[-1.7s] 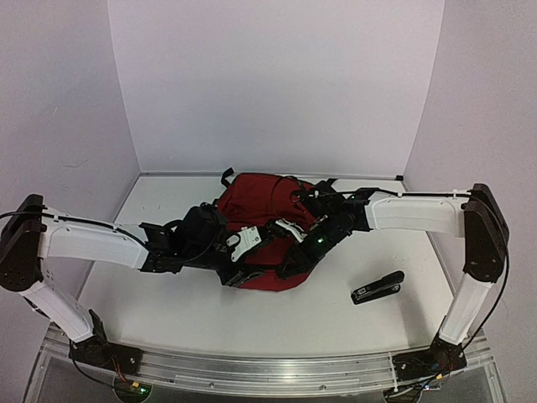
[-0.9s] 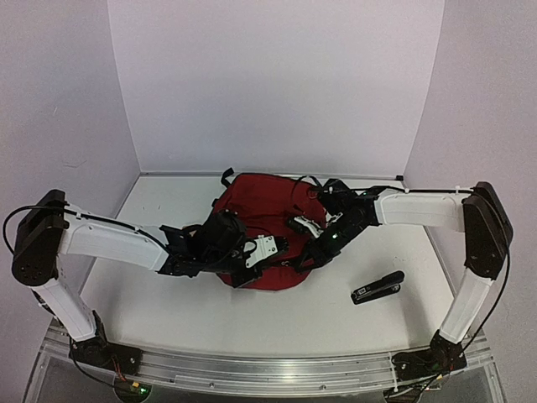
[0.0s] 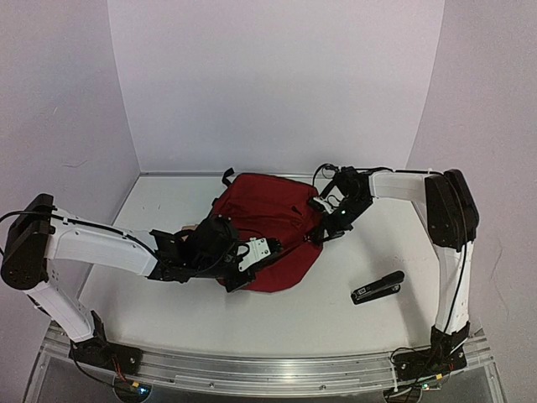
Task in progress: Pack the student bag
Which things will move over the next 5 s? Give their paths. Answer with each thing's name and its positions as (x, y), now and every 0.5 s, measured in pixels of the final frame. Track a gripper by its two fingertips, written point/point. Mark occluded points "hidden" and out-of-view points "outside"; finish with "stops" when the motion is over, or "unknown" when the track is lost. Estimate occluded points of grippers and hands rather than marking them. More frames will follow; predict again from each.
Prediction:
red backpack: (266, 231) (271, 235) (279, 244) (279, 244) (279, 244) (283, 245) (289, 238) (282, 231) (280, 230) (282, 232) (282, 235)
left gripper: (256, 275)/(254, 278) (266, 284)/(264, 287) (277, 302)/(274, 304) (268, 292)/(263, 298) (250, 289)/(245, 296) (248, 287)/(245, 293) (249, 247)/(247, 252) (244, 205)/(243, 209) (245, 234)/(243, 238) (244, 243)/(241, 248) (241, 237)/(239, 241)
right gripper: (310, 238)/(312, 242) (332, 237)/(334, 241) (346, 248)/(349, 251) (334, 210)/(338, 212) (322, 187)/(327, 190) (324, 200)/(330, 203) (337, 227)/(341, 231) (329, 229)/(333, 233) (320, 200)/(324, 203) (314, 194)/(318, 197) (307, 200)/(311, 203)

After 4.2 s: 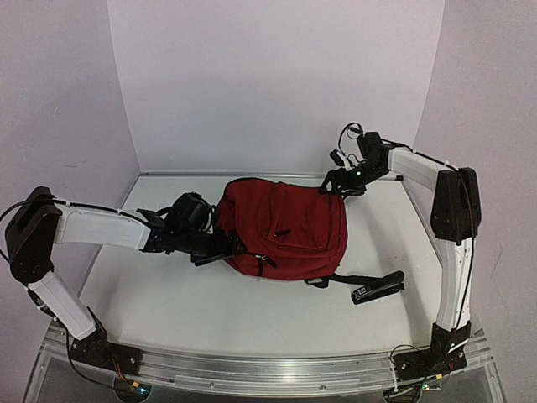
left gripper: (246, 248)/(243, 252) (243, 241)/(240, 245) (240, 235)/(238, 239) (236, 229)/(235, 232) (236, 227)/(234, 230) (236, 226)/(234, 229) (236, 228)/(234, 231) stops
right gripper: (319, 191)/(322, 193) (312, 196)/(315, 199) (305, 202)/(309, 205) (298, 207)/(302, 211) (262, 224)/(268, 234) (251, 233)/(255, 242) (253, 233)/(257, 238) stops

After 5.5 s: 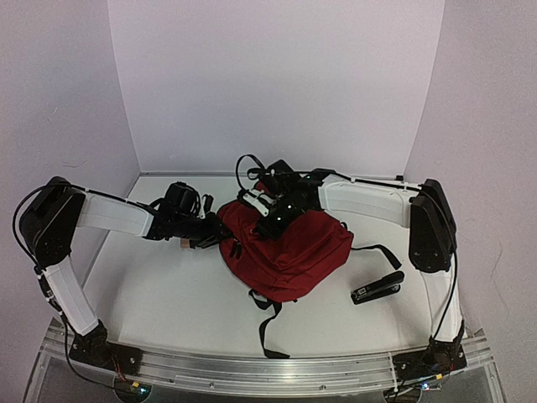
left gripper: (232, 233)/(231, 236) (229, 236)/(227, 239) (229, 218)/(228, 222) (232, 189)/(231, 193) (263, 205)/(260, 209) (265, 214)/(258, 221) (261, 214)/(258, 218) (259, 217)/(256, 221) (272, 228)/(269, 231) stops
right gripper: (256, 231)/(258, 234) (264, 218)/(267, 222) (280, 211)/(283, 215) (287, 204)/(289, 208) (286, 203)/(289, 207) (286, 203)/(289, 207) (291, 200)/(293, 203) (306, 194)/(309, 197) (297, 189)/(300, 191) (329, 193)/(335, 196) (326, 236)/(333, 238)

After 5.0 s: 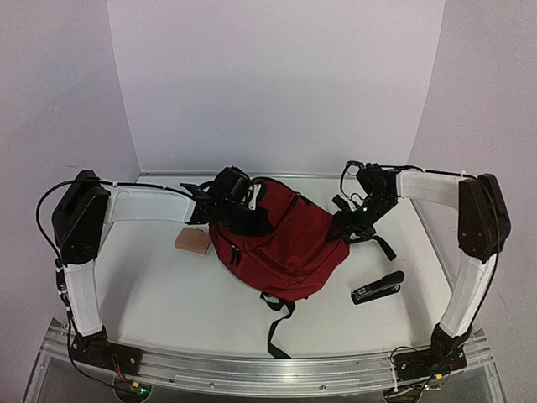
tan wallet: (193, 241) (186, 248) (184, 252) stops
left gripper: (274, 229)/(271, 233) (278, 235)/(276, 239) (280, 242)/(277, 246) (280, 242)/(278, 245) (281, 241)/(279, 244) (274, 234)/(272, 237) (278, 228)/(277, 231) (282, 221)/(279, 226) (268, 216)/(266, 220) (264, 218)/(262, 222) (260, 220)/(258, 224)
right gripper: (326, 239)/(332, 241) (326, 219)/(329, 222) (324, 201)/(327, 204) (304, 213)/(307, 216) (283, 224)/(287, 228) (286, 214)/(289, 217) (285, 210)/(288, 213) (279, 218)/(284, 222) (335, 237)/(346, 240) (358, 254)/(365, 264) (378, 272)/(380, 288)

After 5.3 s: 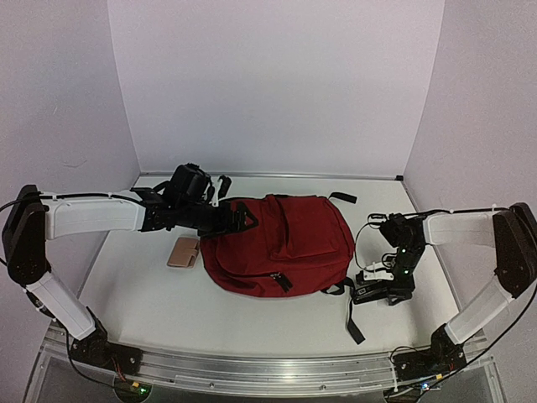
black stapler: (378, 288) (369, 268) (359, 247) (336, 247) (309, 213) (291, 225) (297, 233) (297, 235) (297, 238) (296, 241) (292, 233)
left gripper: (258, 222)/(256, 225) (261, 218)/(259, 222) (264, 214)/(262, 219) (274, 212)/(272, 216) (261, 207)/(259, 210) (249, 204)/(247, 208) (265, 220)/(262, 225) (275, 227)/(271, 236) (285, 234)/(280, 248) (288, 243)/(284, 256) (281, 236)/(280, 248)
right gripper: (391, 283)/(391, 304) (377, 259)/(378, 276) (361, 234)/(364, 246) (338, 211)/(342, 218) (307, 175)/(311, 181) (277, 199)/(281, 205) (294, 217)/(298, 225) (319, 208)/(323, 215) (345, 200)/(348, 204) (352, 197)/(355, 201) (352, 194)/(354, 198)

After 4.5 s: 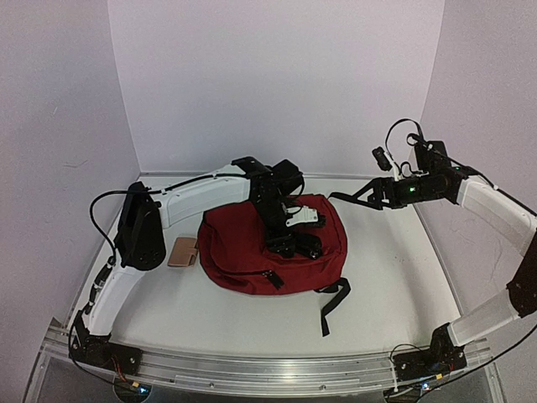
black stapler: (296, 241) (292, 233) (276, 214) (241, 213) (227, 217) (240, 225) (257, 234) (275, 236) (284, 229) stops
left gripper: (288, 243)/(284, 256) (281, 236)/(280, 248) (265, 218)/(268, 228) (236, 215)/(237, 225) (224, 219)/(225, 229) (236, 227)/(237, 238) (252, 236)/(252, 246) (273, 240)/(271, 250) (285, 229)/(283, 239) (288, 220)/(283, 233) (279, 222)/(275, 235)
right gripper: (352, 197)/(355, 201) (352, 194)/(354, 198) (349, 185)/(352, 189) (289, 205)/(294, 209) (271, 217)/(277, 224) (278, 215)/(283, 221) (289, 211)/(291, 214) (292, 216)/(294, 219) stops

